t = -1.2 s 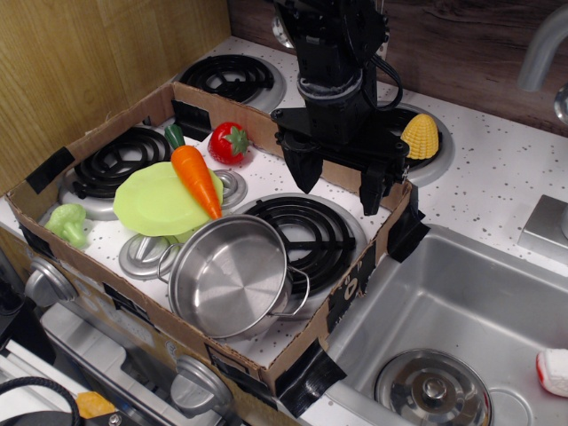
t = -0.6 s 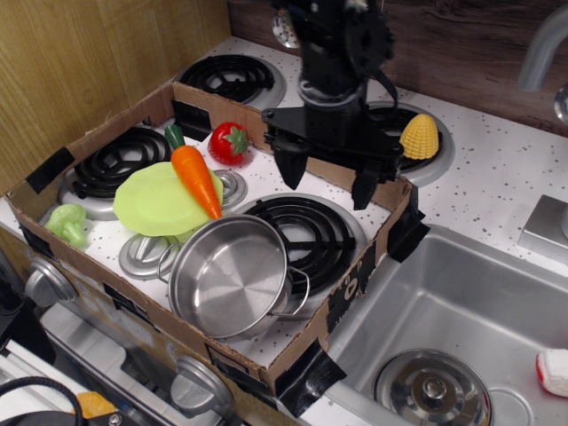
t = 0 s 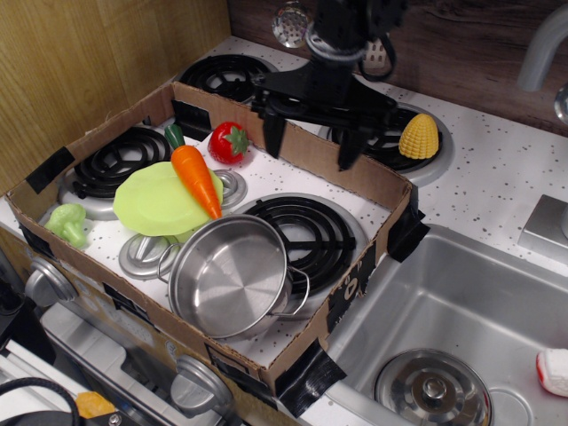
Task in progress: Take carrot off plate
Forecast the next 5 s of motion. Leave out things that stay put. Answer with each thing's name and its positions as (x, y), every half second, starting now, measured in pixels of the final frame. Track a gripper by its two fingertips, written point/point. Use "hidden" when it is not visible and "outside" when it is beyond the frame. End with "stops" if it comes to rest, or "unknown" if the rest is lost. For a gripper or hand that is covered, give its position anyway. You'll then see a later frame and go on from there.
orange toy carrot: (194, 174) (194, 174) (194, 174) (194, 174) (194, 174) (194, 175) (207, 158) (251, 140) (300, 155) (326, 170) (326, 176)
black robot gripper: (273, 158)/(344, 170) (206, 152)/(273, 154) (177, 160)/(240, 156) (166, 170)/(229, 163) (162, 184)/(223, 176) (170, 189)/(221, 181) (184, 170)/(226, 162) (227, 154)/(264, 138) (278, 173)/(308, 148) (307, 189)/(337, 162) (303, 187)/(339, 157)

